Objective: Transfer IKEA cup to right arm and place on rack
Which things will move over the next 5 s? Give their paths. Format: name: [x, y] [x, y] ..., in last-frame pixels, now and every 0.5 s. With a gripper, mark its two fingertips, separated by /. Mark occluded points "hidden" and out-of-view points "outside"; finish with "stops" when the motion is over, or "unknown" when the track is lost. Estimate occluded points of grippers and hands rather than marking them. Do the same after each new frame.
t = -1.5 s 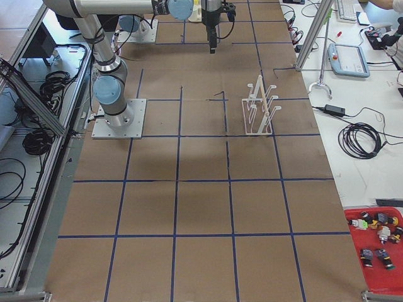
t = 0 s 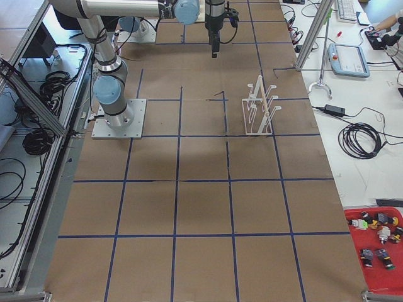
robot's left gripper: outside outside outside outside [216, 0]/[215, 7] [212, 9]/[211, 16] [214, 11]/[213, 18] [215, 11]/[215, 17] [216, 13]/[216, 14] [217, 2]/[217, 3] outside
robot's right gripper: [212, 46]/[214, 57] [212, 47]/[215, 59] [212, 47]/[215, 59] [213, 47]/[216, 59] [215, 47]/[217, 59] [220, 47]/[222, 59] [225, 46]/[228, 58] [234, 41]/[237, 54] [238, 37]/[240, 51] [239, 40]/[235, 56] [244, 27]/[239, 46]

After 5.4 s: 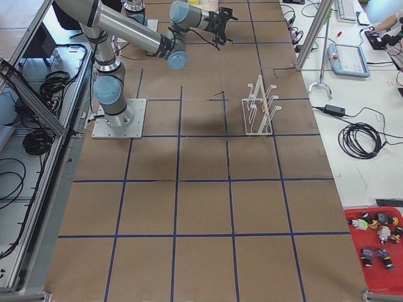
light blue cup: hidden hidden hidden [237, 5] [233, 9] [229, 12] stops
robot's left gripper: outside outside outside [232, 4]/[231, 4] [223, 13]/[223, 13] stops
robot's right gripper: [237, 21]/[233, 41] [223, 22]/[217, 39] [224, 19]/[216, 34] [229, 10]/[221, 27] [227, 8]/[219, 24] [227, 13]/[217, 27] [229, 12]/[218, 25] [231, 12]/[220, 25] [235, 11]/[223, 23] stops

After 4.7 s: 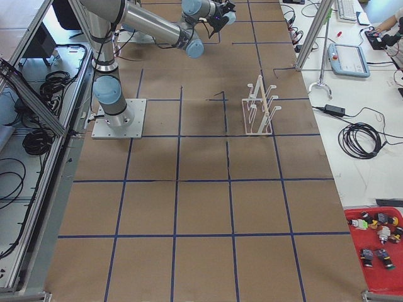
light blue cup: [229, 14] [229, 14] [229, 14] [237, 22] [250, 33] [263, 44] [268, 56] [274, 68] [278, 79] [278, 80] [273, 89]
robot's left gripper: [222, 13]/[222, 13] [222, 12]/[222, 12] [226, 10]/[219, 11] [230, 3]/[218, 6] outside/[229, 1] [239, 1]/[238, 6] outside/[225, 3] outside outside outside outside
robot's right gripper: [235, 12]/[225, 23] [234, 12]/[226, 21] [234, 12]/[226, 21] [238, 13]/[230, 22] [254, 21]/[246, 32] [267, 40]/[264, 53] [278, 54]/[279, 66] [281, 68]/[283, 79] [281, 73]/[283, 83] [280, 75]/[282, 85] [277, 76]/[279, 87]

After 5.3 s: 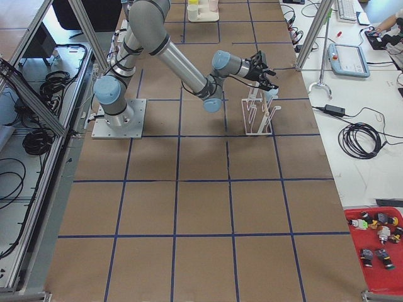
white cup: [193, 12] [193, 12] [193, 12] [193, 12] hidden hidden hidden hidden hidden [251, 1] [246, 5]
robot's left gripper: outside/[193, 1] [194, 6]/[194, 13] [193, 11]/[193, 17] [193, 12]/[193, 17] [195, 12]/[195, 12] outside outside outside outside outside [239, 5]/[239, 5]
robot's right gripper: [276, 75]/[278, 88] [277, 71]/[279, 85] [277, 53]/[281, 68] [268, 28]/[272, 45] [249, 9]/[251, 29] [242, 3]/[240, 25] [239, 5]/[233, 24] [235, 12]/[228, 29] [237, 17]/[228, 33] [236, 21]/[225, 36] [240, 13]/[228, 26]

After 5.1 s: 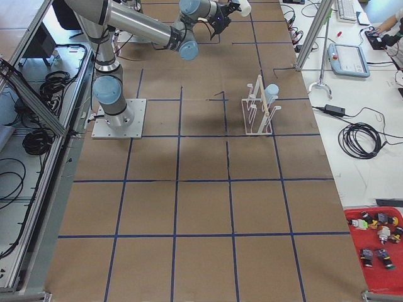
white cup: [244, 6] [241, 9] [238, 11] [238, 11] [238, 11] [239, 11] [239, 11] [239, 11] [248, 17] [262, 29] [274, 48]
robot's left gripper: [237, 6]/[236, 6] [231, 9]/[231, 9] [230, 10]/[230, 10] [230, 10]/[230, 10] [230, 10]/[230, 10] [230, 10]/[230, 10] [231, 9]/[230, 9] [235, 7]/[226, 6] outside outside outside/[235, 0]
robot's right gripper: [241, 12]/[229, 25] [244, 8]/[232, 22] [245, 6]/[234, 20] [245, 7]/[235, 21] [245, 6]/[235, 21] [245, 7]/[236, 19] [244, 8]/[236, 19] [244, 8]/[237, 18] [250, 11]/[242, 22] [270, 23]/[263, 36] [281, 45]/[278, 59]

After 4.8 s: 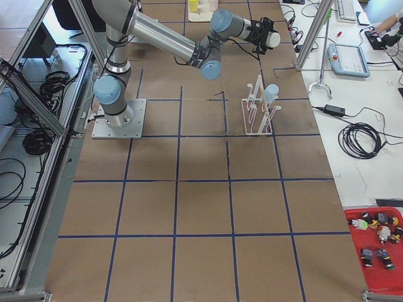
white cup: [271, 40] [279, 63] [288, 87] [288, 97] [284, 101] [280, 106] [275, 113] stops
robot's left gripper: outside outside/[224, 1] outside stops
robot's right gripper: [277, 35]/[273, 50] [287, 64]/[288, 77] [294, 85]/[297, 96] [294, 93]/[297, 104] [289, 96]/[292, 107] [285, 96]/[288, 110] [287, 91]/[291, 107] [289, 74]/[293, 90] [273, 54]/[276, 70] [240, 42]/[241, 58] [221, 38]/[221, 50]

